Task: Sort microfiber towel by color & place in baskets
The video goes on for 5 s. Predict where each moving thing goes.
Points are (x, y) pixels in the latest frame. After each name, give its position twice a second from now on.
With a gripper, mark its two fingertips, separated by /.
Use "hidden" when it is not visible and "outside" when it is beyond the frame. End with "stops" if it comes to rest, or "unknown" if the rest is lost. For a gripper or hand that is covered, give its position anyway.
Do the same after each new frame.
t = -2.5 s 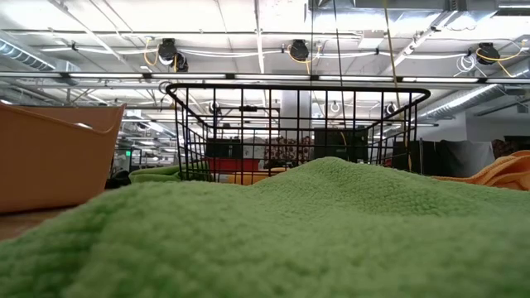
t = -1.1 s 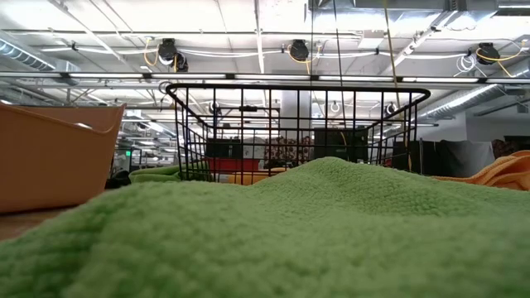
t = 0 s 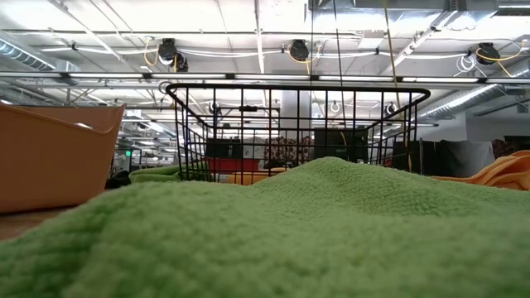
robot's left gripper: outside outside outside outside outside outside outside outside outside outside (276, 4)/outside

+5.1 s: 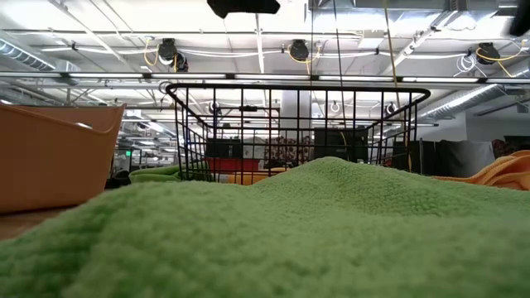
robot's left gripper: (278, 9)/outside (278, 35)/(282, 17) (259, 73)/(269, 63) (248, 79)/(256, 81) (246, 91)/(255, 90) (241, 82)/(255, 71) (241, 67)/(253, 53) (196, 70)/(204, 73) (191, 113)/(195, 113) (189, 134)/(192, 137) (187, 146)/(191, 151)
robot's right gripper: (518, 37)/(513, 38) (383, 34)/(385, 30) (352, 28)/(357, 25) (347, 39)/(352, 35) (352, 59)/(356, 54) (356, 80)/(357, 79) (281, 80)/(283, 80) (290, 44)/(291, 44) (344, 40)/(345, 39) (327, 77)/(327, 76) (312, 71)/(313, 71)

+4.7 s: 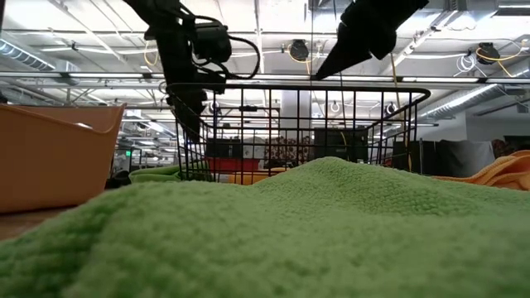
dark green microfiber towel: (171, 177) (171, 177) (171, 177) (170, 178) (181, 149) (200, 101) (219, 52) (245, 21) (283, 66) (290, 116) (294, 145)
robot's left gripper: (193, 139)/(196, 143) (187, 151)/(191, 158) (181, 172)/(184, 179) (180, 189)/(181, 191) (184, 172)/(184, 173) (182, 106)/(183, 106) (209, 28)/(209, 28) outside (274, 11)/(275, 10) (292, 73)/(293, 72) (301, 113)/(302, 113)
robot's right gripper: (317, 77)/(317, 77) (313, 72)/(313, 72) (315, 74)/(316, 74) (315, 74)/(316, 74) (325, 92)/(325, 92) (318, 86)/(319, 86) (314, 74)/(314, 74) (314, 45)/(315, 45) (330, 3)/(330, 3) (355, 31)/(356, 31) (359, 37)/(360, 37)

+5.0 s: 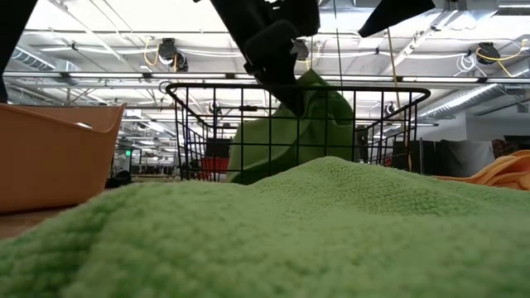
dark green microfiber towel: (294, 145) (290, 148) (267, 138) (266, 138) (261, 135) (255, 132) (257, 145) (260, 158) (265, 170) (274, 180) (277, 182)
robot's left gripper: (301, 113)/(302, 113) (288, 108)/(292, 105) (263, 72)/(265, 67) (263, 78)/(261, 67) (250, 70)/(250, 61) (250, 54)/(244, 39) (246, 60)/(241, 57) (234, 56)/(228, 49) (193, 30)/(175, 16) (193, 12)/(192, 2) (202, 13)/(202, 3)
robot's right gripper: (359, 37)/(360, 37) (346, 56)/(346, 56) (301, 61)/(301, 61) (299, 60)/(299, 60) (290, 92)/(290, 92) (265, 77)/(265, 77) (258, 142)/(258, 142) (275, 102)/(275, 102) (279, 96)/(279, 96) (266, 166)/(266, 166) (262, 156)/(262, 156)

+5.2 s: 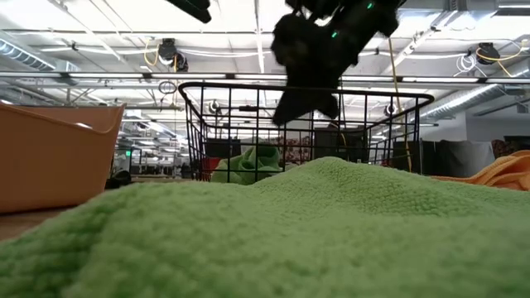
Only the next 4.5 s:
light green microfiber towel: (302, 233) (302, 233) (302, 233) (317, 233) (339, 201) (341, 148) (336, 122) (330, 95) (333, 54) (333, 7)
robot's left gripper: (209, 21)/(206, 9) (250, 2)/outside (287, 80)/outside (287, 240)/(290, 254) (277, 223)/(277, 224) (276, 44)/(276, 42) outside outside outside outside
robot's right gripper: (270, 124)/(270, 124) (323, 63)/(323, 63) outside outside outside outside outside/(333, 9) (296, 18)/(305, 29) outside outside

